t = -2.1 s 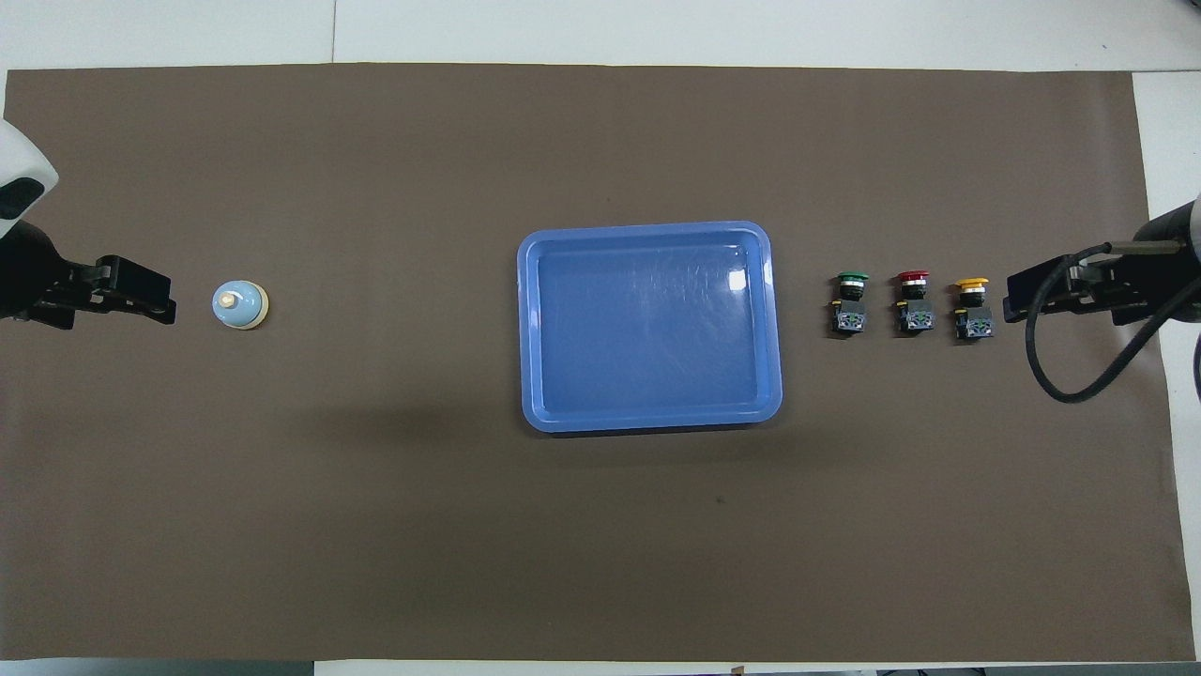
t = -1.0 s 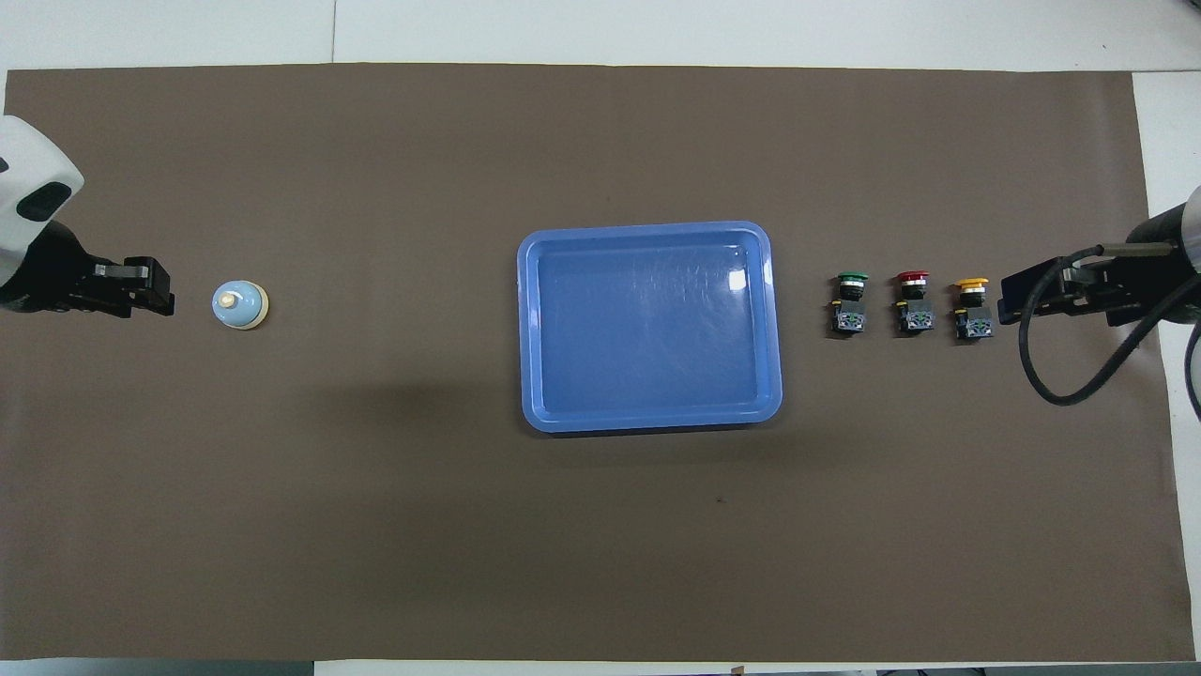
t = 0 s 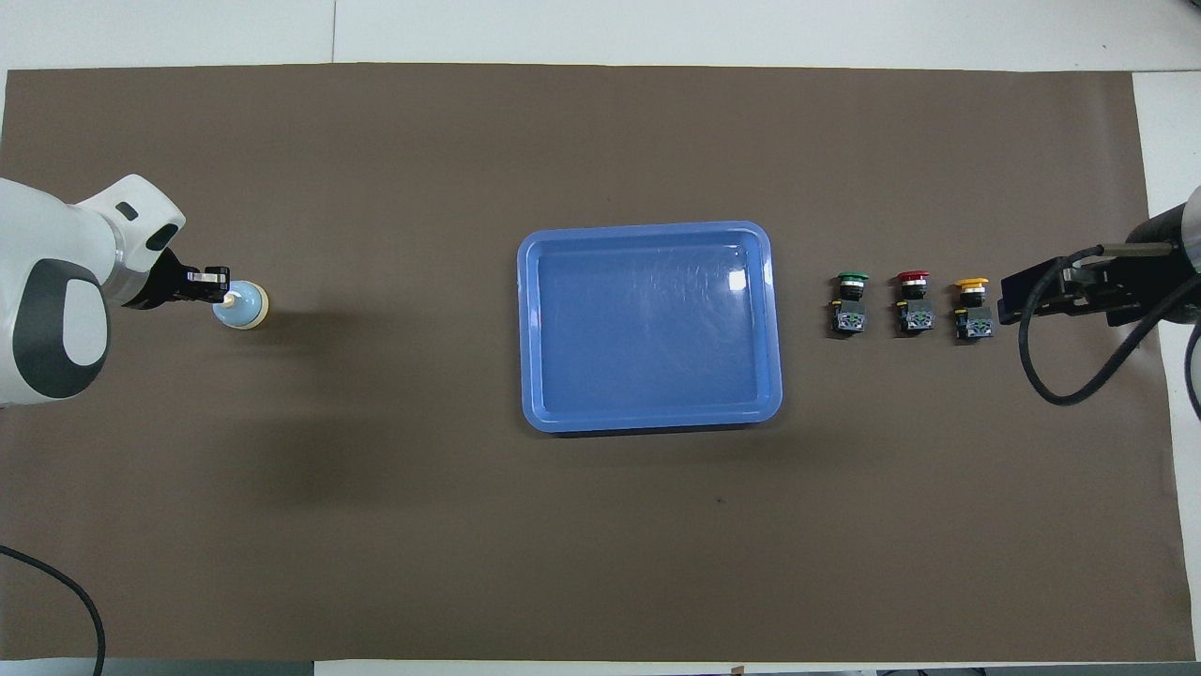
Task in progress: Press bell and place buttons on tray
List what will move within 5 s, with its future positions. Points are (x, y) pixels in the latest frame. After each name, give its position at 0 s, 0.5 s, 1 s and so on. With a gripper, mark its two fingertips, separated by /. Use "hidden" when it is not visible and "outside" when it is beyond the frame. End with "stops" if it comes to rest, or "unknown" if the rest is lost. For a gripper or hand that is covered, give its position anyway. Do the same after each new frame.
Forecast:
robot's left gripper: (201, 288)/(200, 288) (209, 297)/(208, 297) (175, 293)/(160, 294) (138, 342)/(41, 346) (163, 344)/(66, 346) (170, 342)/(71, 343) (170, 340)/(71, 342) (170, 340)/(71, 342) (162, 340)/(62, 343) stops
robot's right gripper: (1110, 313)/(1008, 312) (1110, 313)/(1008, 312) (1110, 313)/(1008, 312) (1135, 314)/(1033, 309) (1156, 283)/(1057, 274) (1113, 259)/(1032, 255) (1060, 289)/(989, 285) (1032, 317)/(965, 320) (1016, 309)/(949, 310) stops

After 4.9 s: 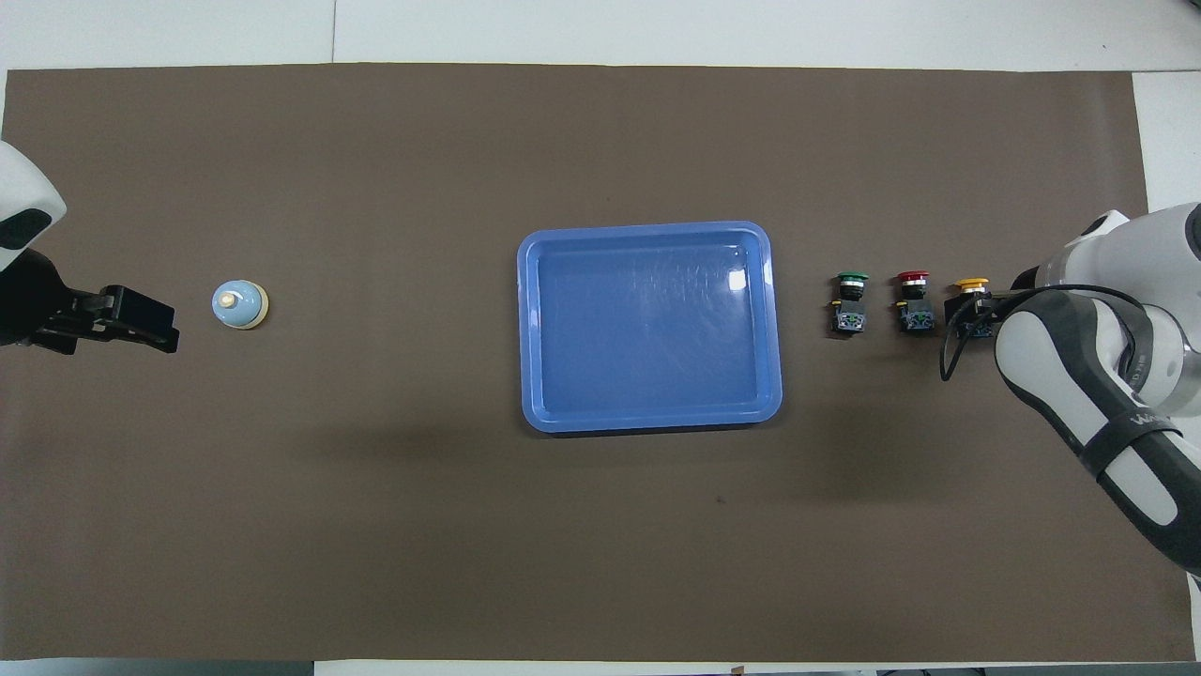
yellow push button: (974, 310) (974, 310) (943, 293) (782, 284) (726, 302) hidden (723, 312) stops
robot's right gripper: (1017, 315)/(951, 316) (1003, 321)/(956, 321) (959, 304)/(930, 307) (809, 282)/(777, 288) (745, 310)/(717, 316) (752, 318)/(711, 324) (866, 257)/(793, 259) (981, 260)/(910, 260) (966, 290)/(899, 292) (956, 305)/(891, 307) (934, 311)/(897, 312)

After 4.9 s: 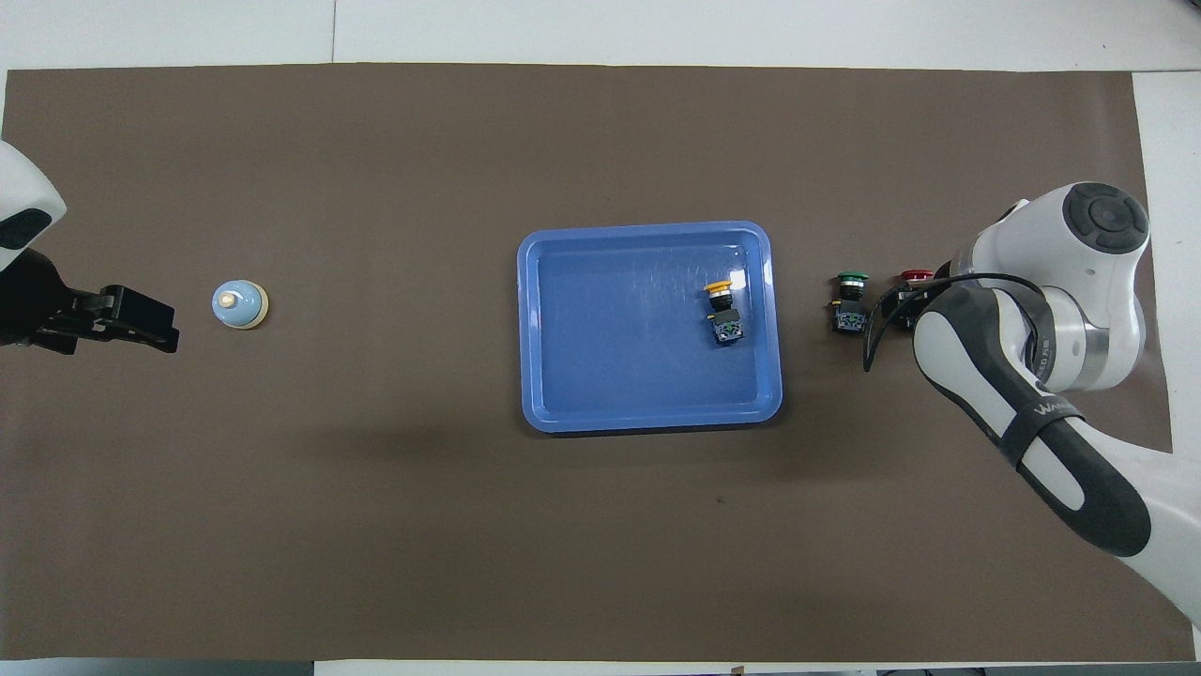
red push button: (916, 302) hidden hidden hidden hidden hidden hidden (666, 329) stops
robot's right gripper: (943, 310)/(890, 312) (921, 291)/(891, 293) (749, 300)/(717, 304) (686, 324)/(657, 330) (679, 333)/(651, 338) (681, 339)/(653, 344) (694, 334)/(651, 342) (782, 281)/(712, 292) (881, 278)/(813, 287) (893, 299)/(825, 285) (893, 317)/(829, 296)

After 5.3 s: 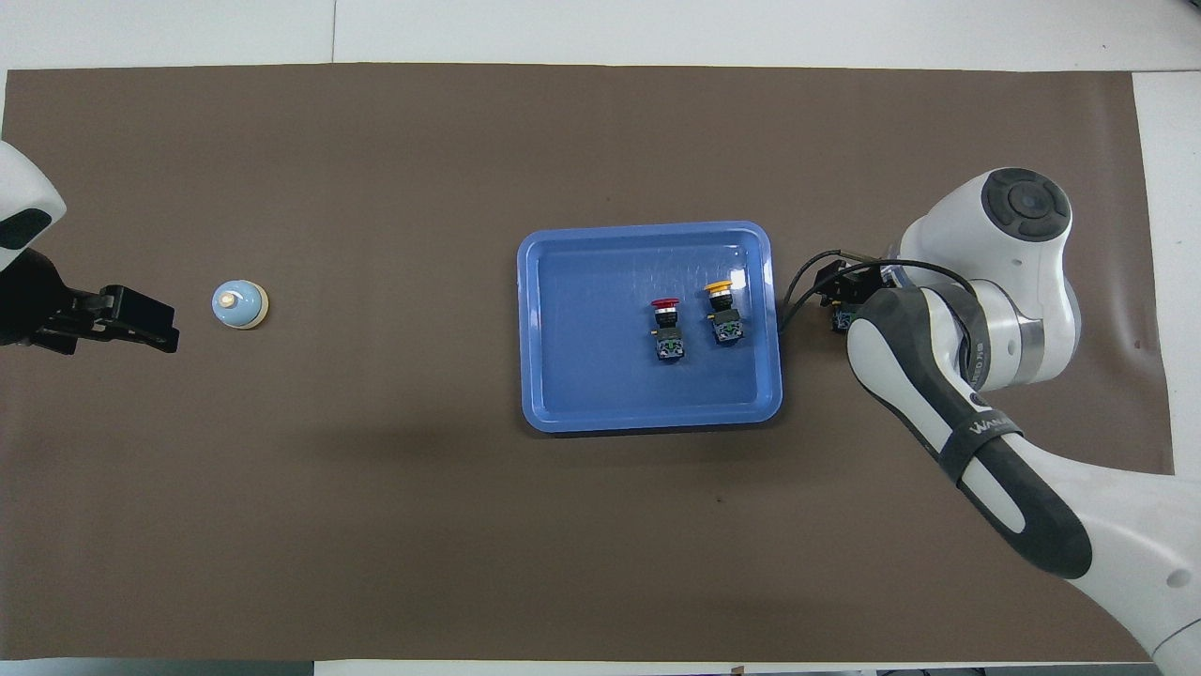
green push button: (850, 304) (850, 304) (846, 289) hidden hidden hidden hidden hidden hidden (612, 334) (612, 334)
robot's right gripper: (891, 319)/(827, 298) (869, 320)/(828, 308) (853, 302)/(824, 301) (696, 311)/(665, 320) (645, 319)/(617, 328) (636, 324)/(608, 330) (635, 336)/(608, 339) (627, 343)/(597, 346) (687, 289)/(613, 291) (896, 273)/(810, 272) (1036, 295)/(940, 296)

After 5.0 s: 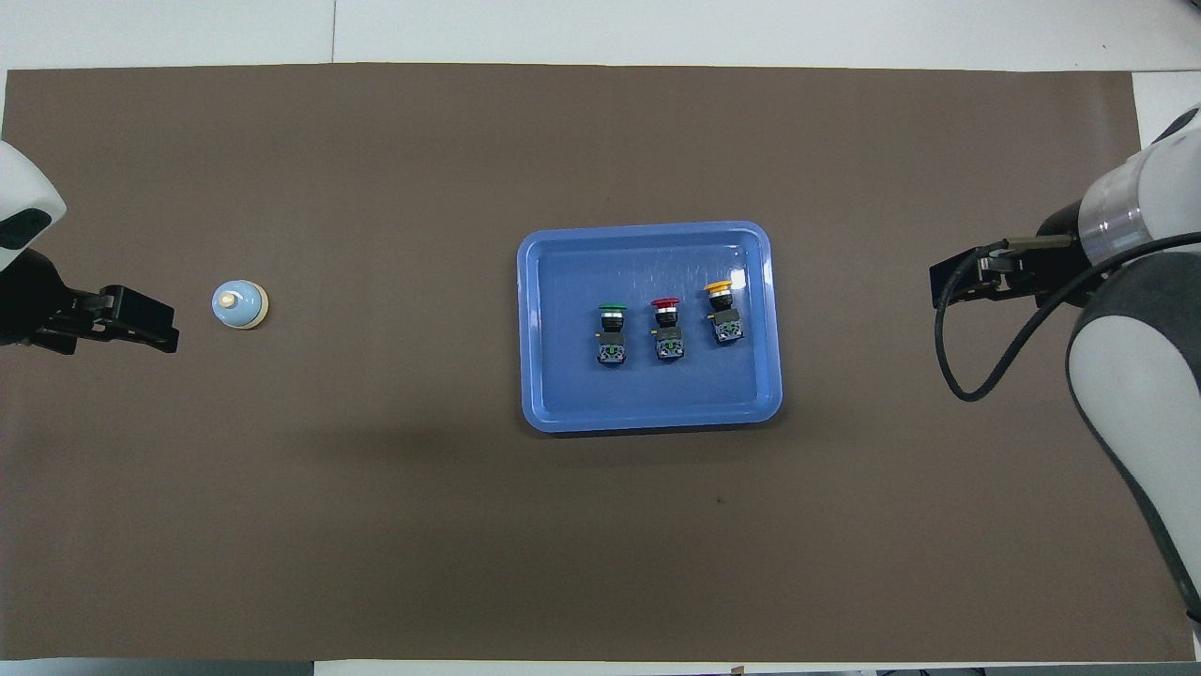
robot's left gripper: (158, 340)/(57, 343) (155, 337)/(54, 341) (148, 329)/(62, 332) (109, 301)/(106, 301) (183, 280)/(182, 280) (198, 292)/(197, 292) (209, 301)/(209, 301) (192, 296)/(153, 300) (134, 348)/(35, 356) (156, 351)/(56, 355) (159, 341)/(60, 346)
robot's right gripper: (1036, 295)/(940, 296) (1068, 289)/(969, 290) (1096, 281)/(993, 281) stops

